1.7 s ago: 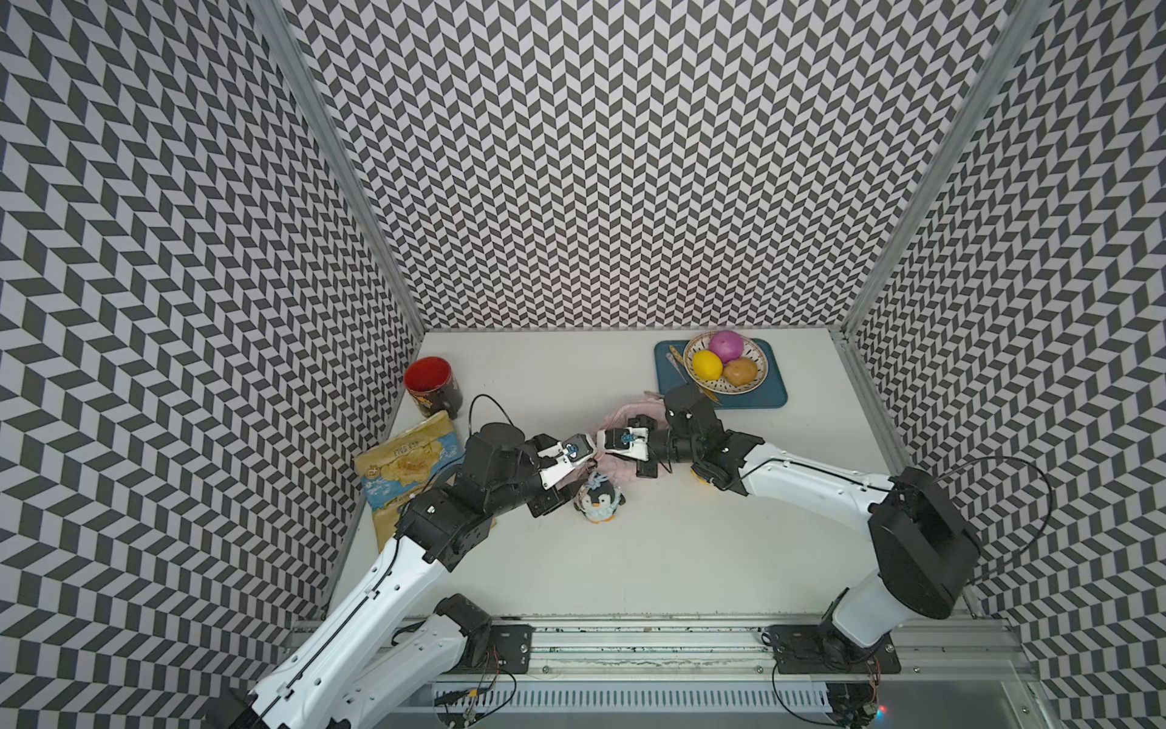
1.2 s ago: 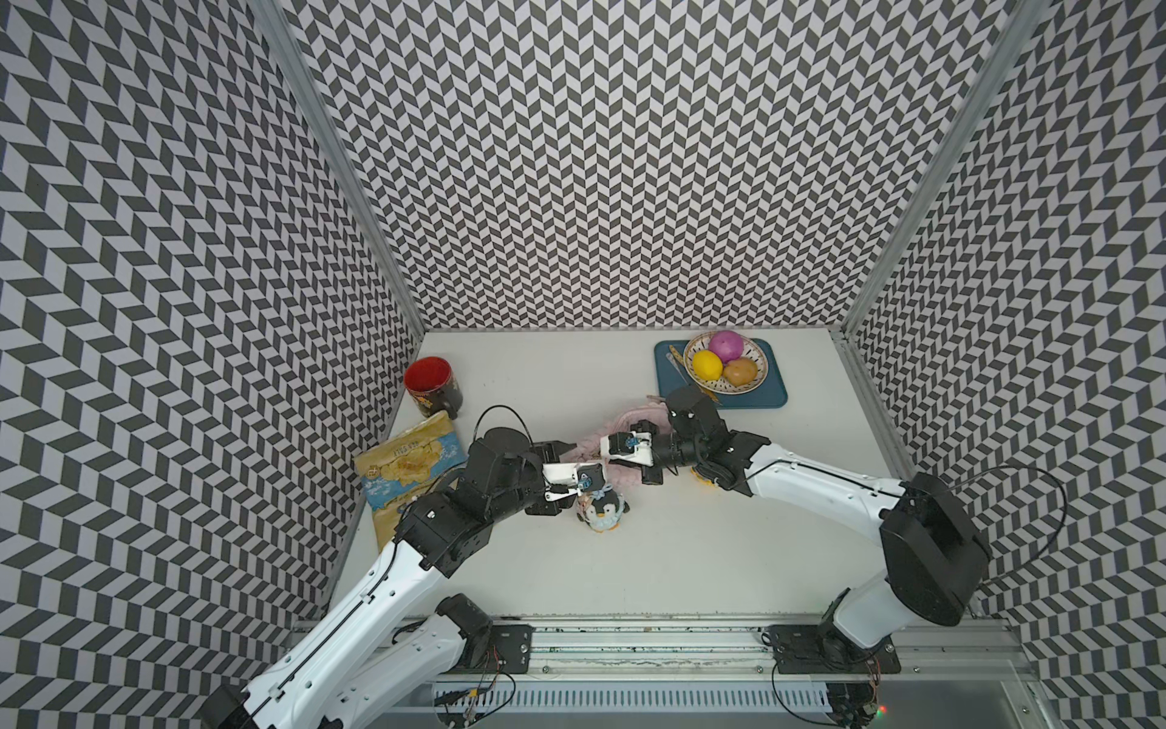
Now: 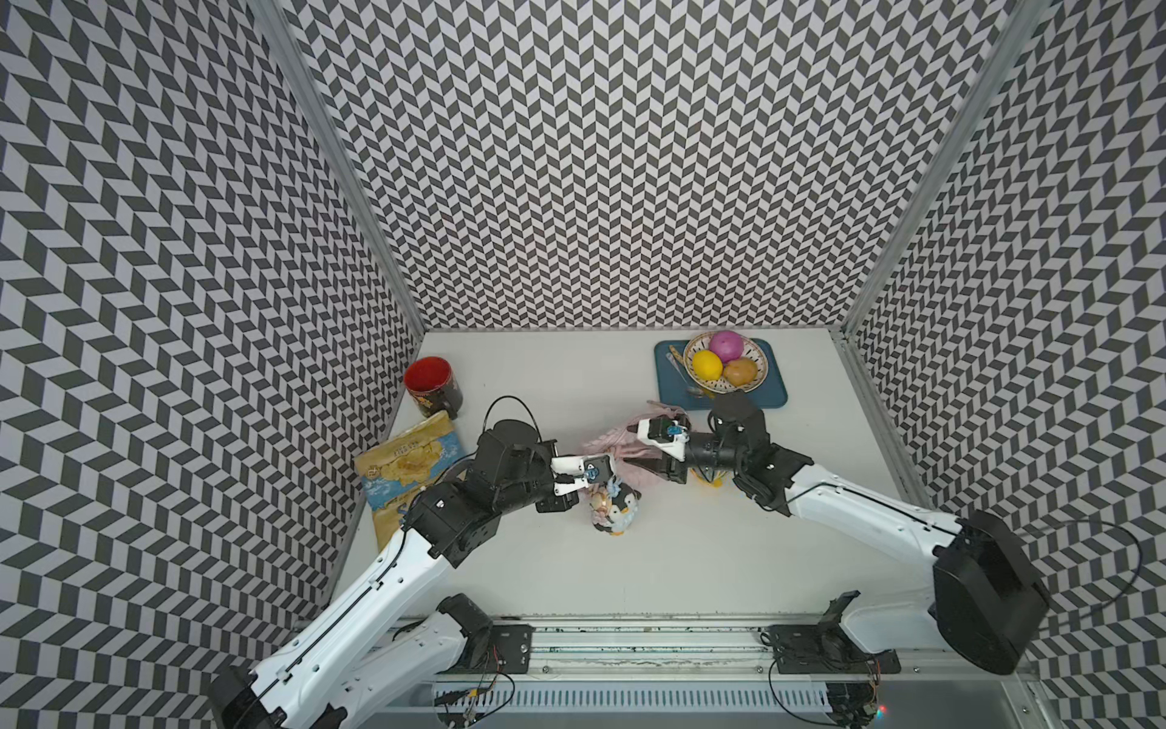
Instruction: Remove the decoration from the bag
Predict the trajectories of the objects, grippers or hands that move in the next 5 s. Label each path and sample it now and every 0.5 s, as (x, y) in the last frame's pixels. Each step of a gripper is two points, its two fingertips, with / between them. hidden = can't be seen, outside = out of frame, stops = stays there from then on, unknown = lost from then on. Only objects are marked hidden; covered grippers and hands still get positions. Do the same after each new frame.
penguin plush charm: (614, 507) (626, 500) (630, 502) (632, 503) (633, 503) (634, 503) (631, 503) (628, 505) (631, 503) stops
robot's left gripper: (589, 460)/(590, 462) (602, 450)/(603, 453) (609, 453)/(610, 455) stops
robot's right gripper: (624, 459)/(628, 431) (637, 468)/(652, 442) (621, 469)/(637, 452) stops

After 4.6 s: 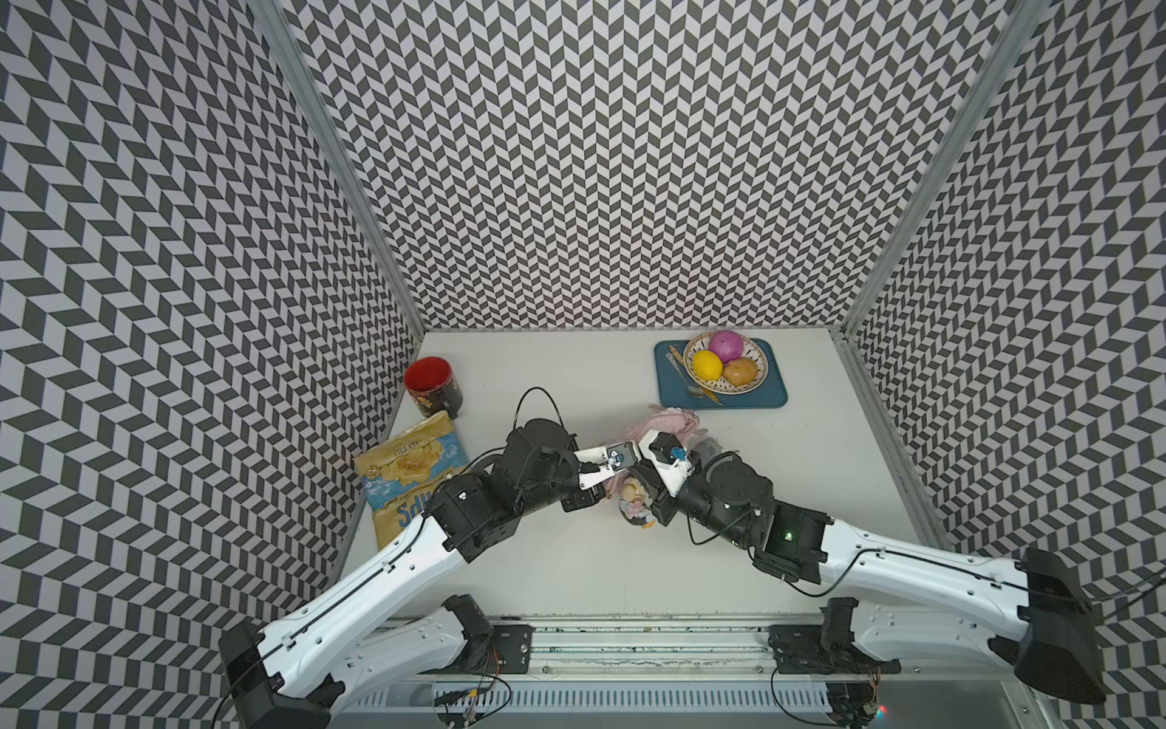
robot's left gripper: (612, 456)/(612, 459) (614, 457)/(615, 460) (616, 459)/(617, 462) (615, 456)/(616, 459) (614, 451)/(615, 454) (623, 443)/(624, 446) (627, 444)/(628, 446) (627, 444)/(628, 447) (636, 453)/(637, 455) stops
robot's right gripper: (626, 460)/(632, 453) (629, 461)/(635, 454) (631, 461)/(637, 455) (633, 460)/(638, 455) (634, 457)/(639, 452) (643, 450)/(648, 446) (649, 452)/(655, 447) (664, 449)/(671, 444) (651, 467)/(666, 449) stops

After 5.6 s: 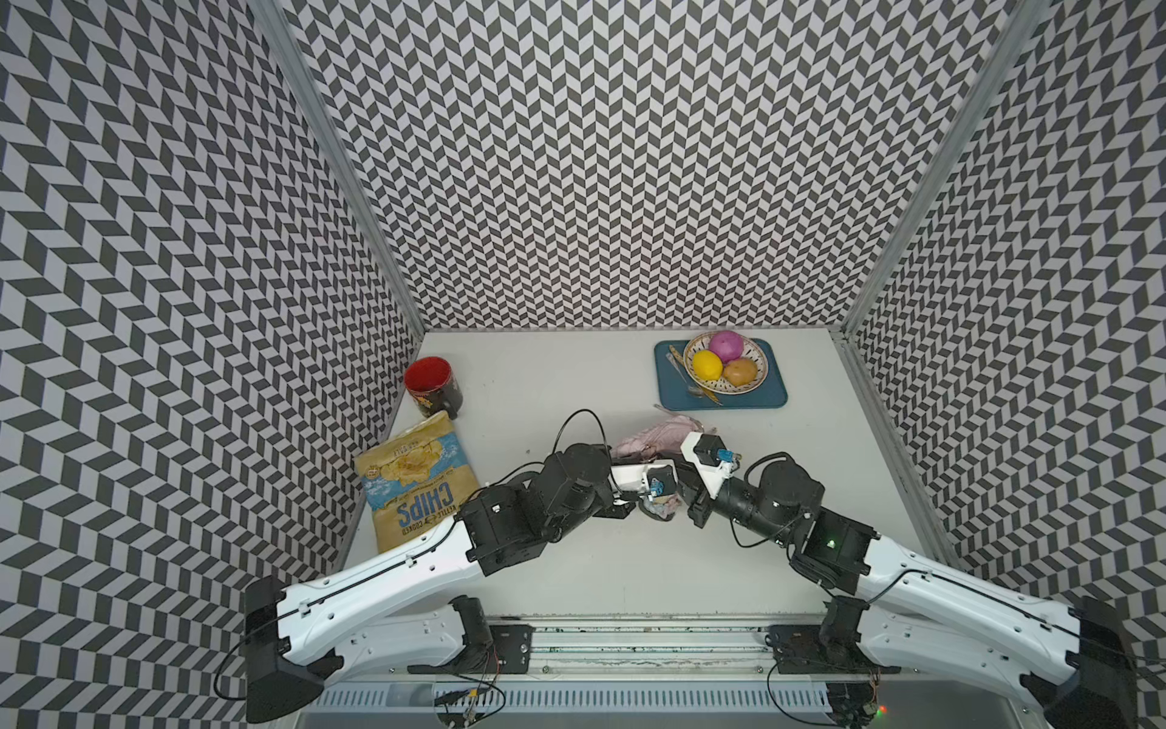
penguin plush charm: (659, 499) (660, 499) (661, 498) (664, 495) (666, 493) (674, 491) (680, 497) (675, 506) stops
robot's left gripper: (637, 454)/(637, 457) (635, 453)/(636, 455) (638, 457)/(639, 459) (642, 458)/(642, 461) (642, 459)/(642, 461) (645, 461)/(645, 463) (640, 463)/(641, 466) (632, 471)/(633, 473) (640, 478)/(642, 481) (652, 490)/(653, 493) (629, 477)/(630, 479)
robot's right gripper: (656, 463)/(660, 457) (658, 461)/(661, 457) (661, 456)/(663, 455) (662, 456)/(663, 455) (661, 456)/(662, 455) (658, 448)/(658, 447) (669, 448)/(674, 443) (668, 474)/(675, 467) (672, 493)/(681, 484) (667, 500)/(676, 491) (676, 493)/(686, 484)

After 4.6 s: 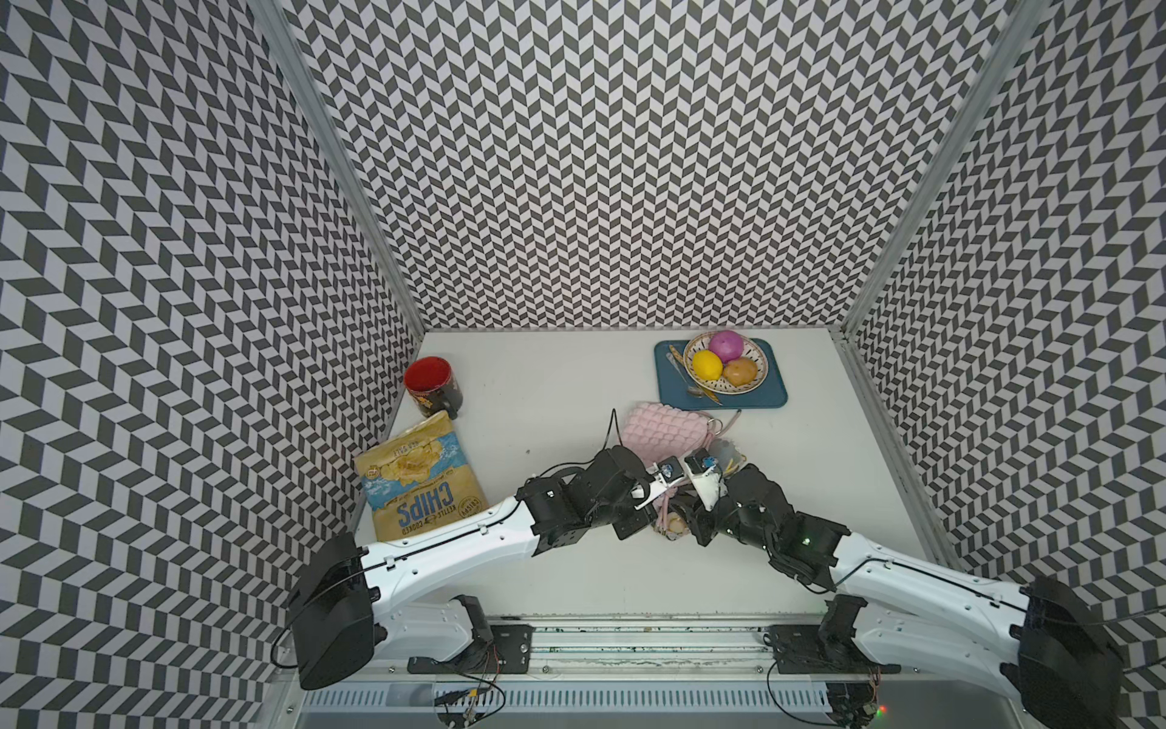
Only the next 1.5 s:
penguin plush charm: (676, 518) (676, 514) (693, 520) (709, 526)
robot's left gripper: (651, 492)/(653, 495) (625, 476)/(626, 478) (603, 482)/(604, 484) (593, 472)/(612, 495)
robot's right gripper: (666, 500)/(675, 491) (679, 492)/(690, 482) (699, 470)/(721, 461) (701, 445)/(735, 433)

